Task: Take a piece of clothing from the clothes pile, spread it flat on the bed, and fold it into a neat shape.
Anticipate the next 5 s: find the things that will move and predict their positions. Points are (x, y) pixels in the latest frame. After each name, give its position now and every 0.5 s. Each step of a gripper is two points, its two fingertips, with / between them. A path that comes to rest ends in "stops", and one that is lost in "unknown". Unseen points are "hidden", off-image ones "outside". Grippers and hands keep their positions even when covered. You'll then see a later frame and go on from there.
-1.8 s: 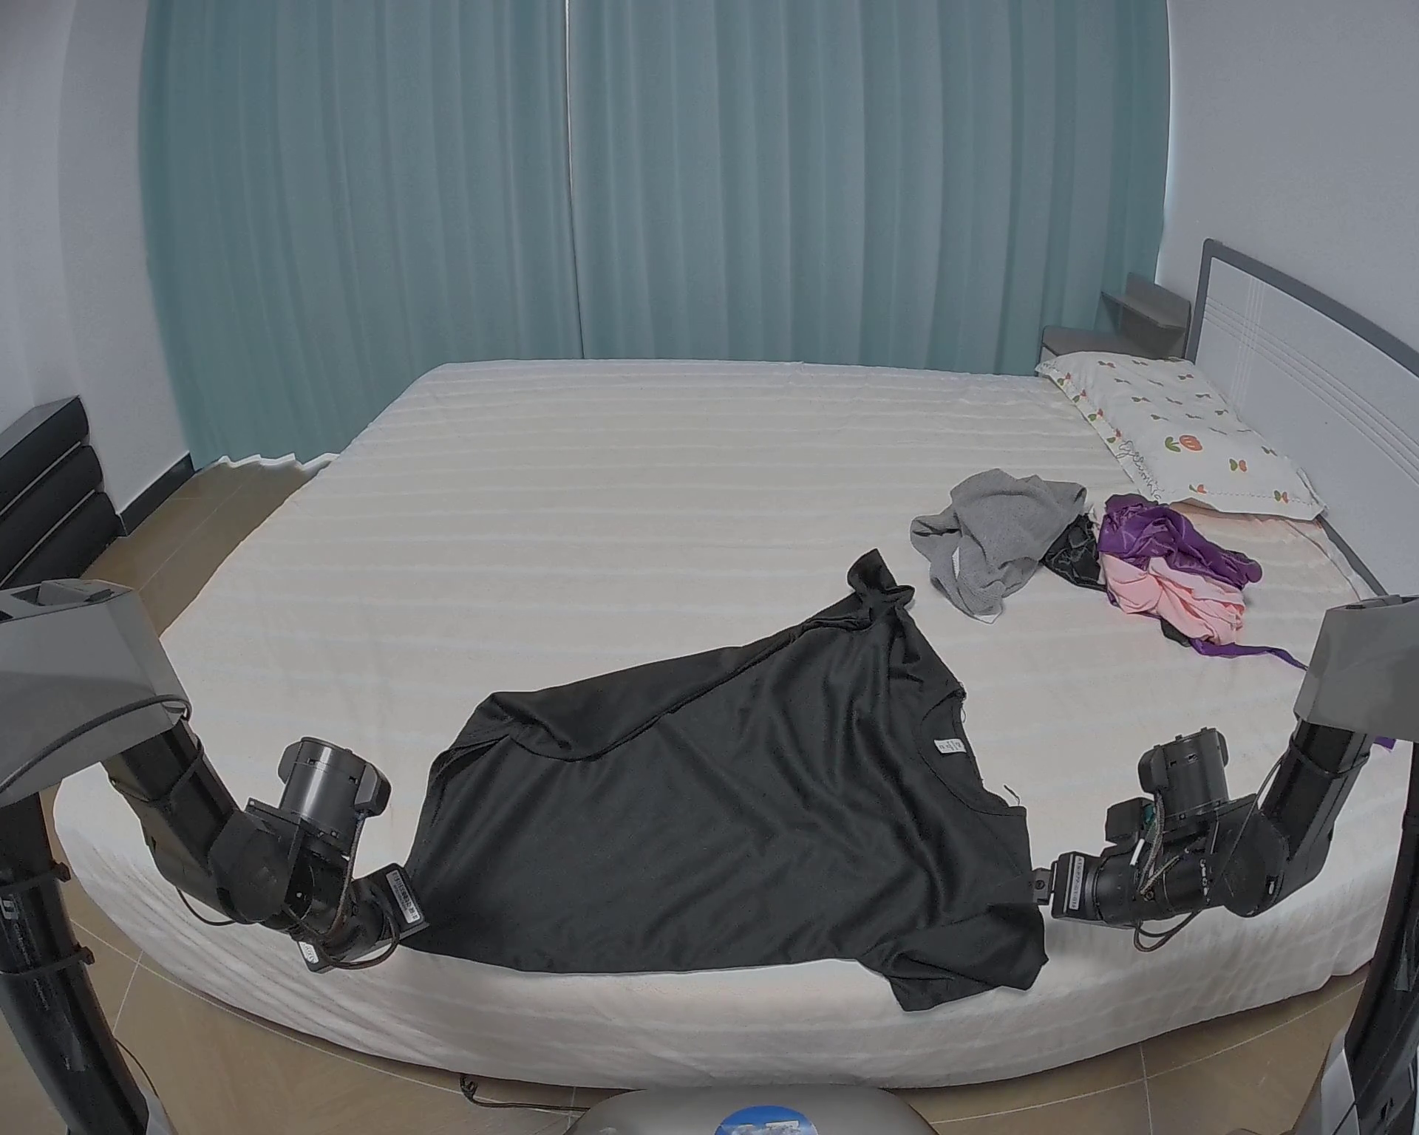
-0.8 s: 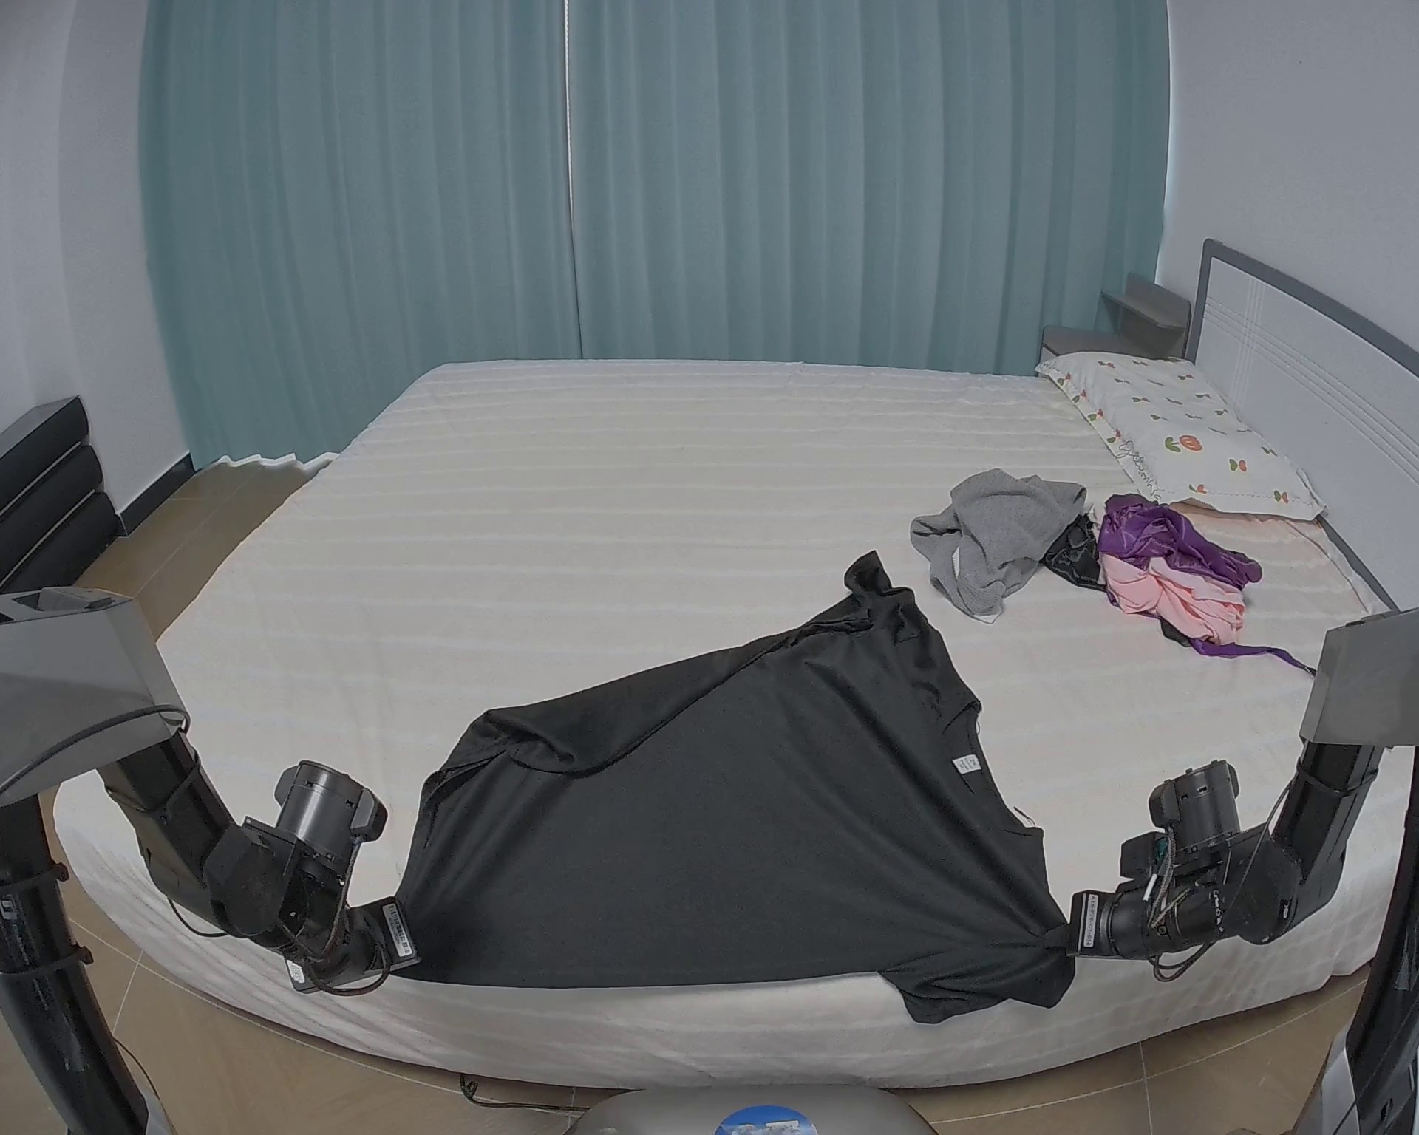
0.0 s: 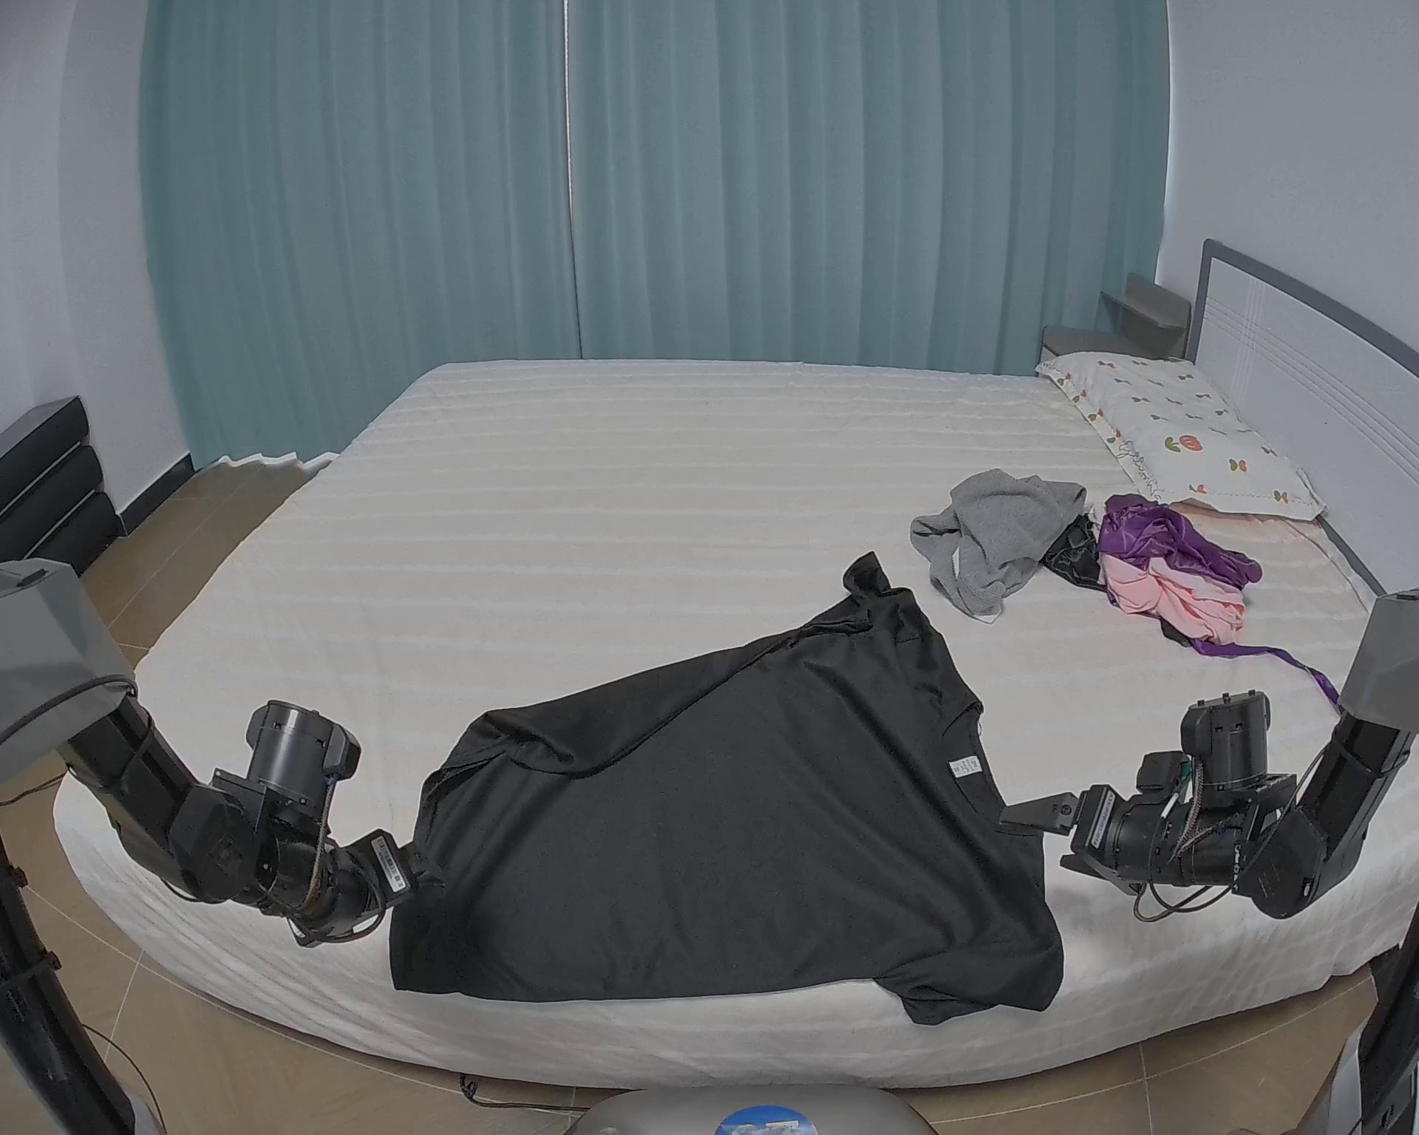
black t-shirt: (749, 834) (760, 837) (772, 840) (776, 870) (776, 898) (775, 908) (774, 915) (773, 915) (768, 907) (757, 888) (756, 891)
robot's left gripper: (351, 928)/(439, 883) (359, 906)/(444, 856) (361, 902)/(444, 848) (371, 885)/(446, 821) (373, 879)/(446, 811) (378, 876)/(450, 805) (411, 885)/(486, 820) (465, 850)/(547, 797) (490, 763)/(497, 759) (460, 748)/(482, 728) (447, 762)/(503, 690)
robot's right gripper: (1006, 818)/(1064, 862) (990, 812)/(1047, 859) (987, 815)/(1044, 862) (987, 815)/(1044, 862) (985, 816)/(1043, 863) (984, 818)/(1042, 865) (982, 812)/(1038, 863) (978, 818)/(1034, 868) stops

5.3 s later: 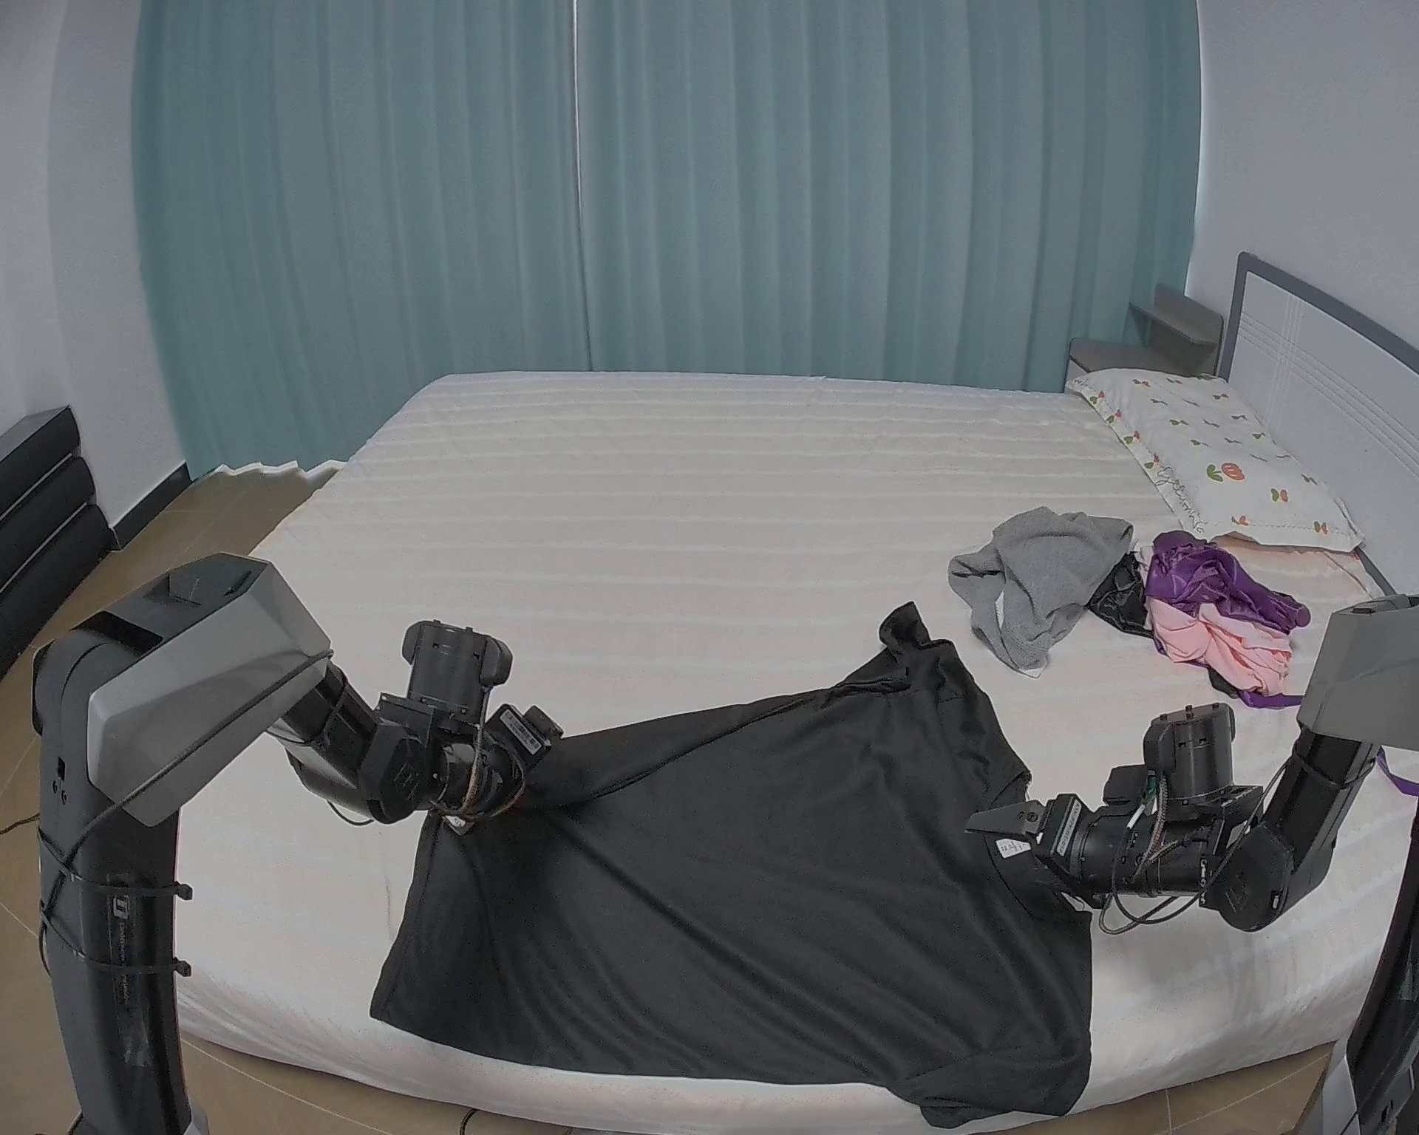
black t-shirt: (756, 891) (756, 891) (753, 885) (748, 877) (745, 871) (745, 873) (745, 873) (749, 862) (756, 834) (749, 856) (749, 856)
robot's left gripper: (485, 803)/(550, 735) (518, 799)/(570, 758) (507, 693)/(511, 689) (488, 656)/(492, 653) (481, 668)/(485, 664) (474, 679)/(477, 675) (475, 685)/(479, 682) (470, 686)/(473, 682) (465, 672)/(468, 668) (470, 697)/(512, 652) (450, 724)/(509, 661)
robot's right gripper: (971, 825)/(1028, 874) (970, 827)/(1027, 875) (970, 827)/(1027, 875) (969, 810)/(1023, 861) (955, 726)/(1011, 779) (924, 656)/(983, 703) (921, 653)/(976, 690) (973, 636)/(976, 638) (1003, 578)/(1006, 581) (981, 613)/(999, 626) (985, 632)/(1035, 681)

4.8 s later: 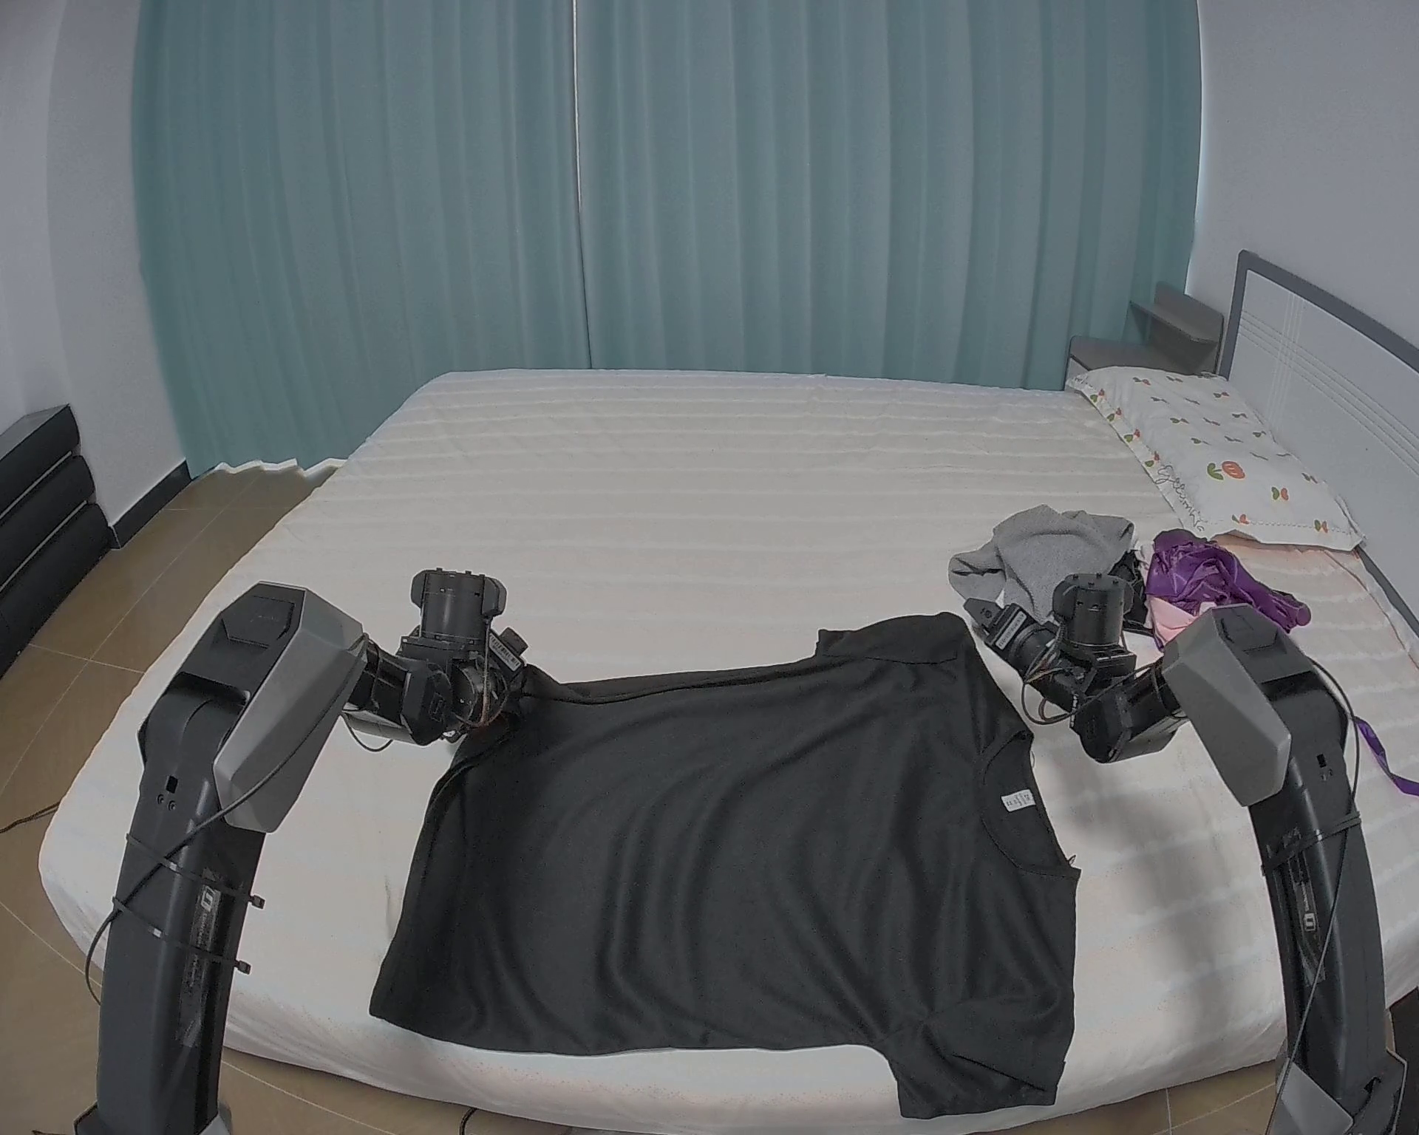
black t-shirt: (749, 856) (749, 856) (749, 842) (765, 822) (762, 806) (753, 790) (744, 775) stops
robot's left gripper: (458, 712)/(516, 650) (440, 755)/(502, 687) (424, 880)/(485, 803) (421, 918)/(480, 838) (424, 923)/(482, 842) (425, 924)/(484, 844) (408, 929)/(472, 855) (394, 928)/(464, 866) (405, 899)/(428, 880) (395, 912)/(400, 909) (382, 917)/(387, 914)
robot's right gripper: (974, 608)/(1025, 654) (1002, 674)/(1051, 729) (1019, 779)/(1060, 845) (1018, 816)/(1057, 883) (1013, 820)/(1054, 886) (1008, 824)/(1050, 889) (1007, 831)/(1051, 894) (1005, 828)/(1048, 891) (1000, 830)/(1044, 892) (998, 853)/(1048, 907) (992, 866)/(1048, 910)

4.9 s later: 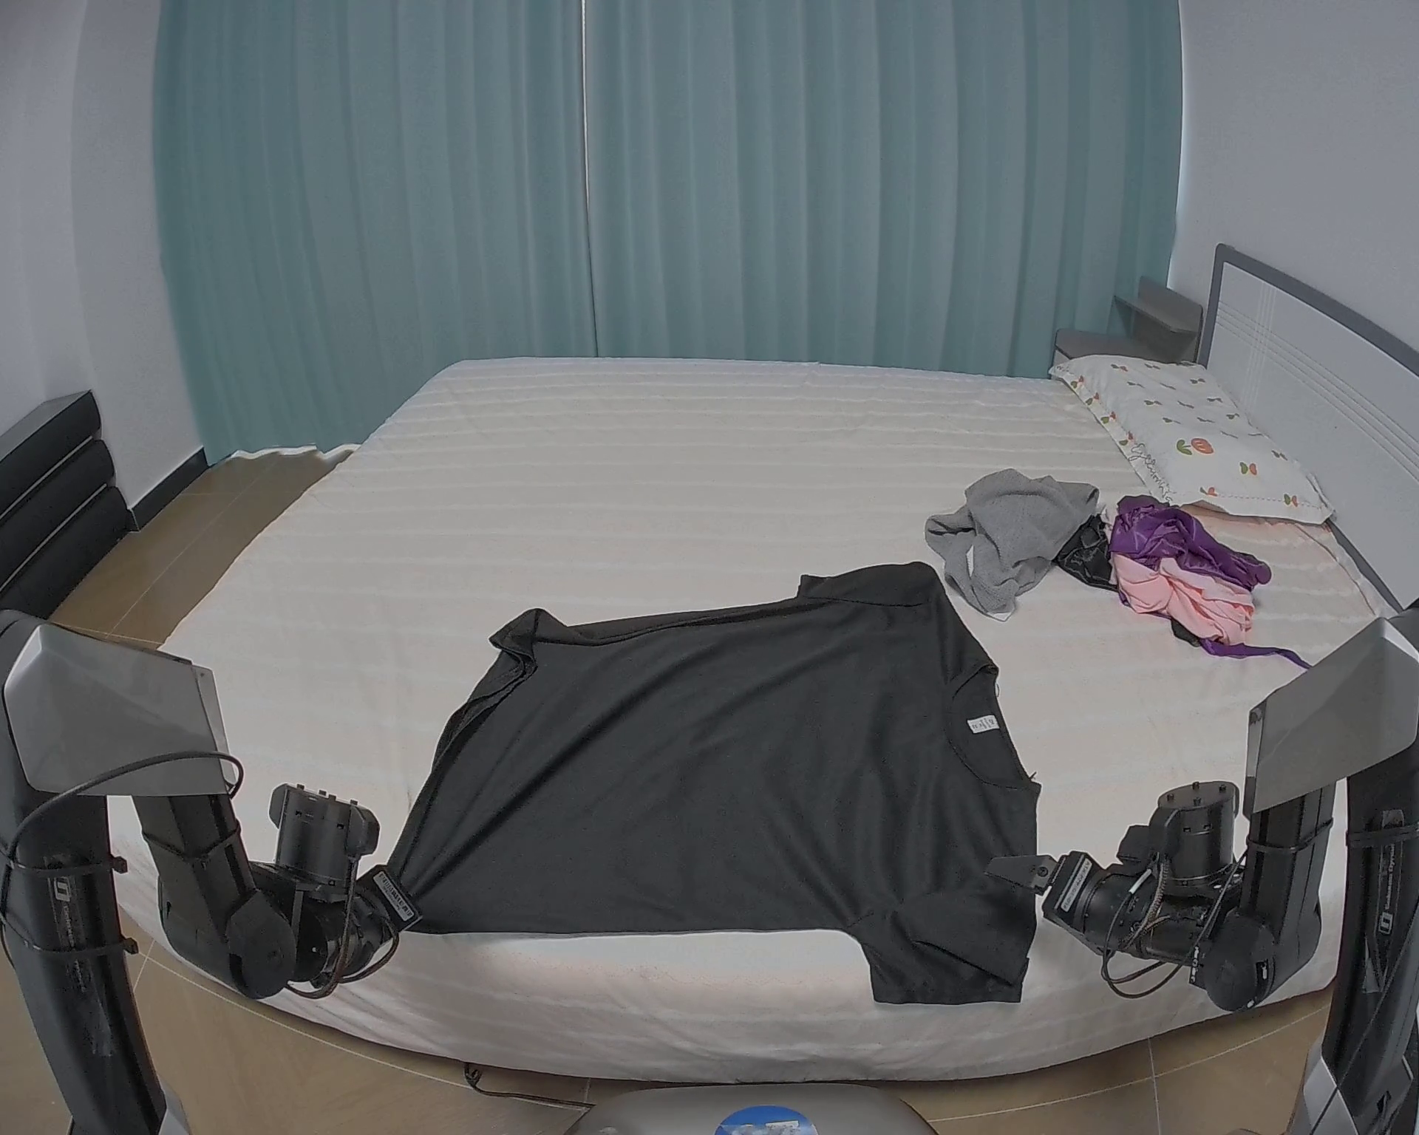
robot's left gripper: (382, 918)/(386, 914) (383, 915)/(388, 912) (386, 917)/(391, 914) (390, 920)/(394, 917) (390, 920)/(395, 917) (391, 918)/(395, 914) (390, 917)/(394, 913) (392, 919)/(396, 916) (394, 925)/(399, 922) (363, 937)/(434, 883) (348, 892)/(412, 827)
robot's right gripper: (994, 867)/(1049, 912) (984, 854)/(1038, 892) (1022, 813)/(1024, 815) (1006, 794)/(1045, 826) (994, 872)/(1048, 896) (974, 899)/(1031, 921) (1006, 896)/(1010, 897) (1040, 949)/(1044, 950) (1040, 989)/(1043, 989) (1010, 938)/(1074, 944) (1006, 849)/(1061, 880)

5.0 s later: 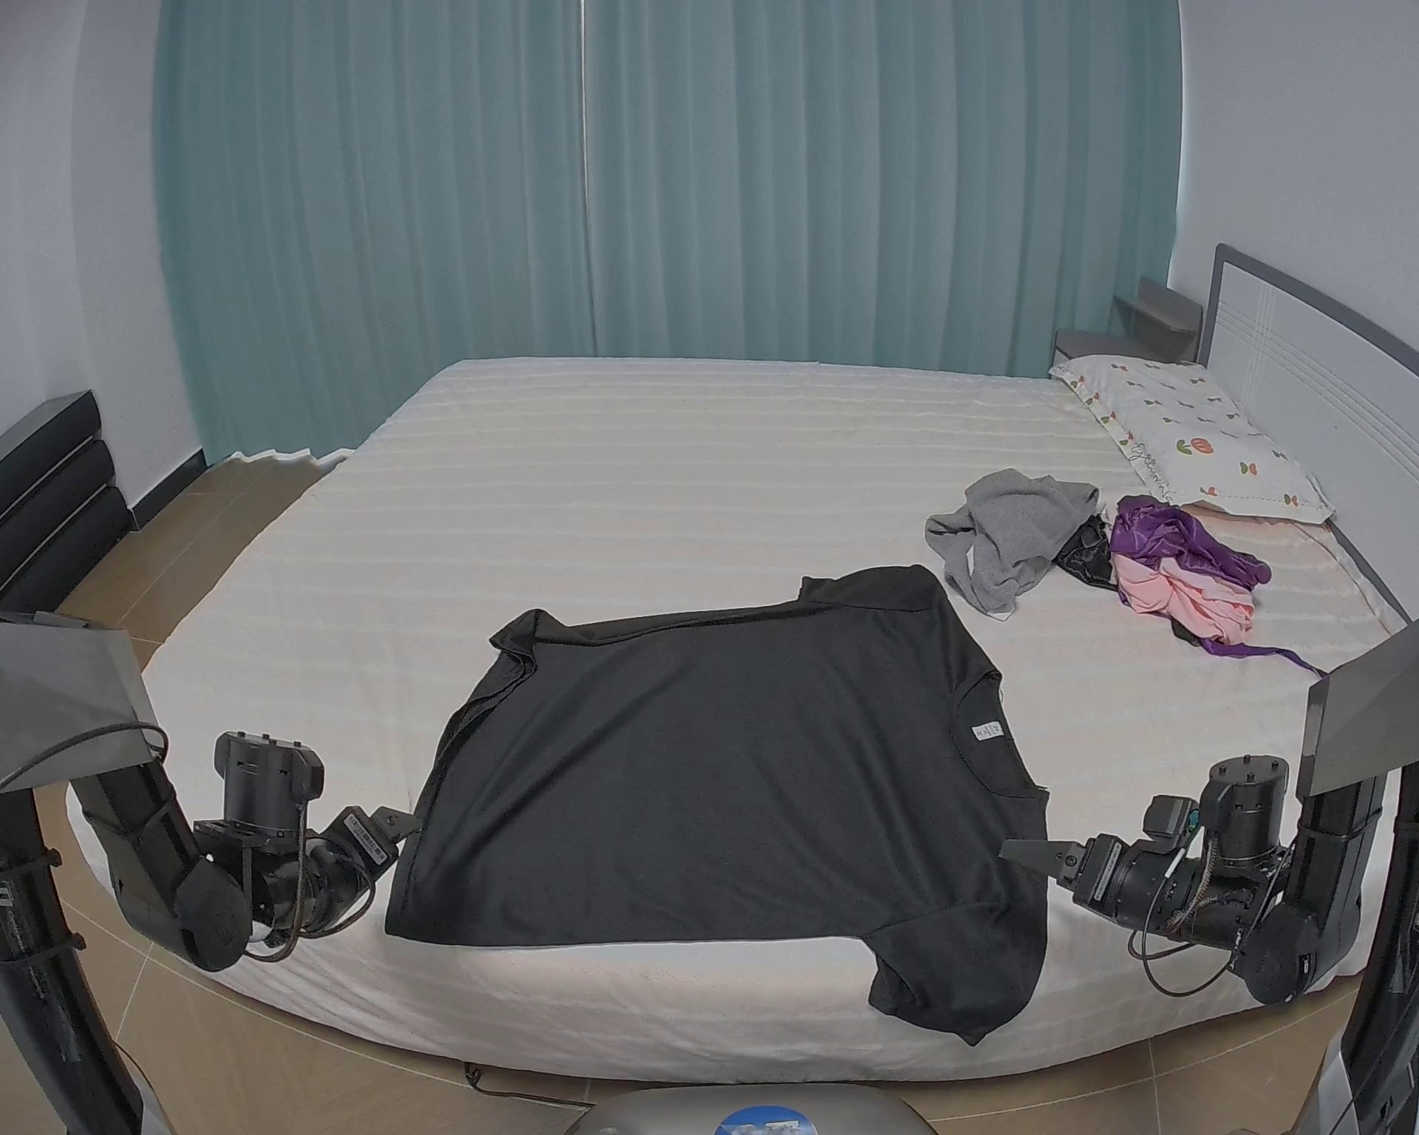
black t-shirt: (745, 780) (780, 780) (819, 800) (829, 840) (831, 859) (831, 860) (831, 860) (831, 860) (831, 860) (827, 856) (824, 851)
robot's left gripper: (348, 892)/(412, 827) (341, 880)/(396, 809) (342, 877)/(394, 801) (360, 887)/(415, 813) (423, 806)/(476, 728) (490, 722)/(543, 651) (534, 707)/(590, 644) (542, 720)/(601, 664) (556, 677)/(559, 674) (541, 647)/(544, 643) (525, 635)/(528, 631)
robot's right gripper: (1006, 849)/(1061, 880) (1000, 839)/(1054, 872) (999, 825)/(1050, 862) (997, 824)/(1048, 863) (996, 804)/(1037, 857) (998, 795)/(1032, 856) stops

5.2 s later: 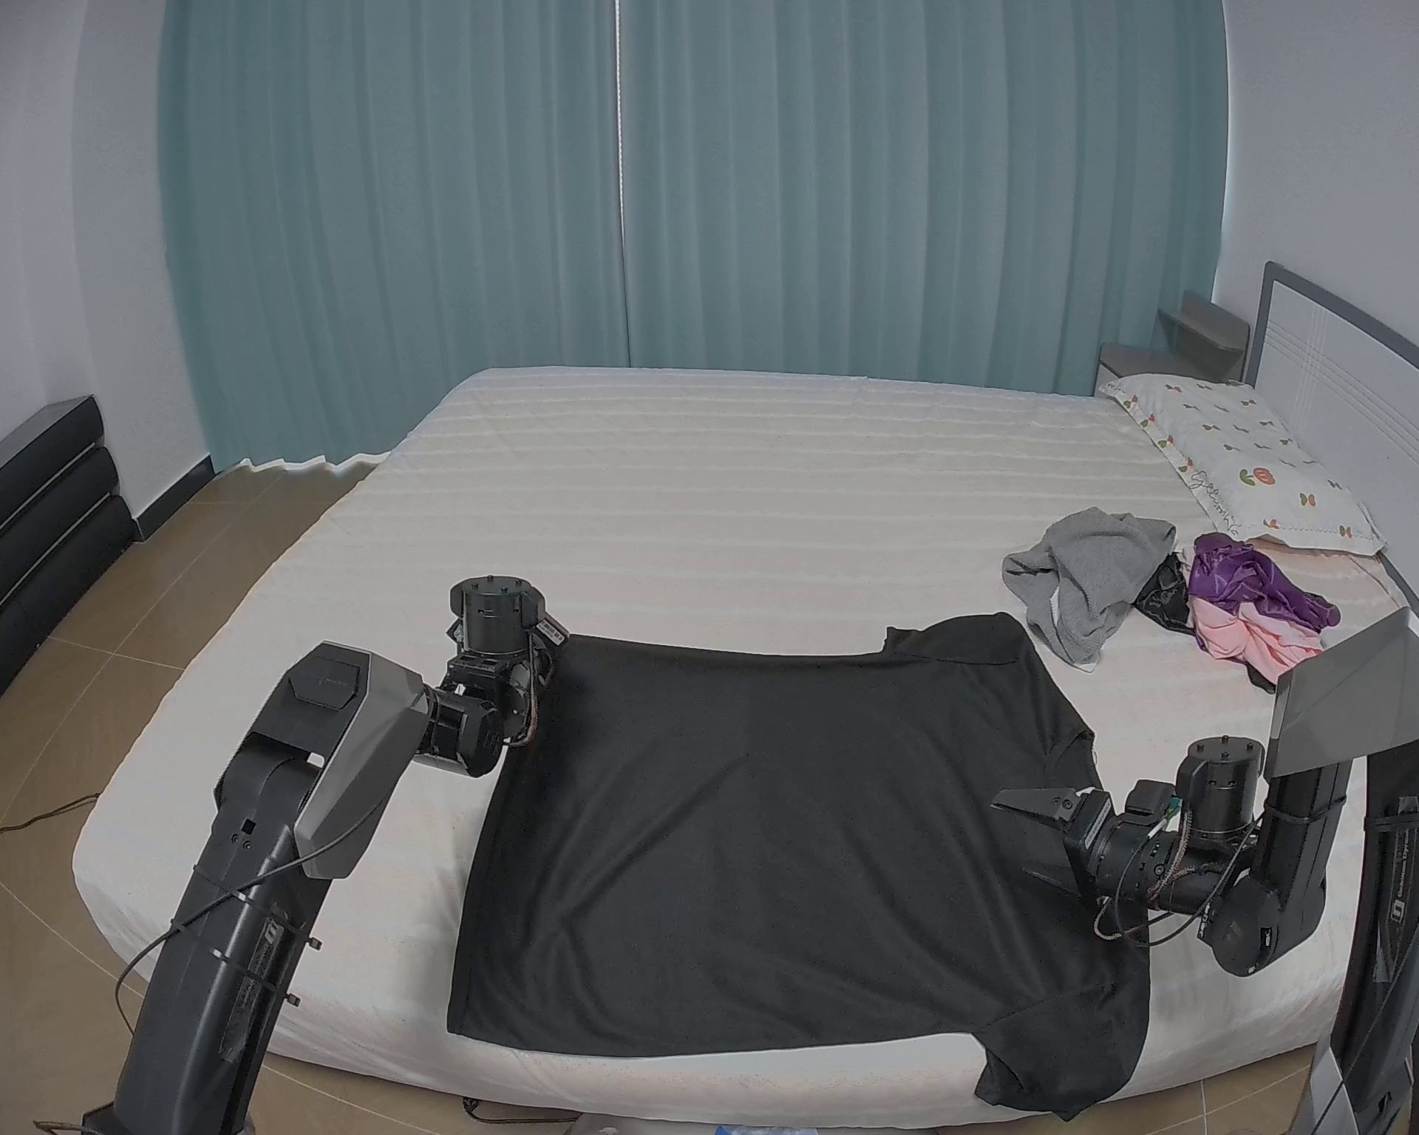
black t-shirt: (823, 849) (823, 849) (820, 849) (820, 851) (820, 851) (820, 850) (816, 818) (808, 783) (786, 761) (756, 740) (758, 775)
robot's left gripper: (523, 635)/(526, 631) (519, 643)/(523, 640) (517, 652)/(520, 649) (494, 678)/(546, 624) (470, 706)/(522, 640) (436, 793)/(492, 716) (442, 892)/(491, 802) (449, 913)/(500, 823) (464, 913)/(517, 824) (442, 876)/(488, 786) (440, 881)/(484, 792)
robot's right gripper: (998, 801)/(1027, 865) (998, 801)/(1027, 865) (998, 801)/(1027, 865) (998, 801)/(1027, 865) (998, 801)/(1027, 865) (1000, 805)/(1029, 870) (998, 814)/(1028, 878) (1001, 811)/(1031, 875) (1016, 793)/(1053, 850) stops

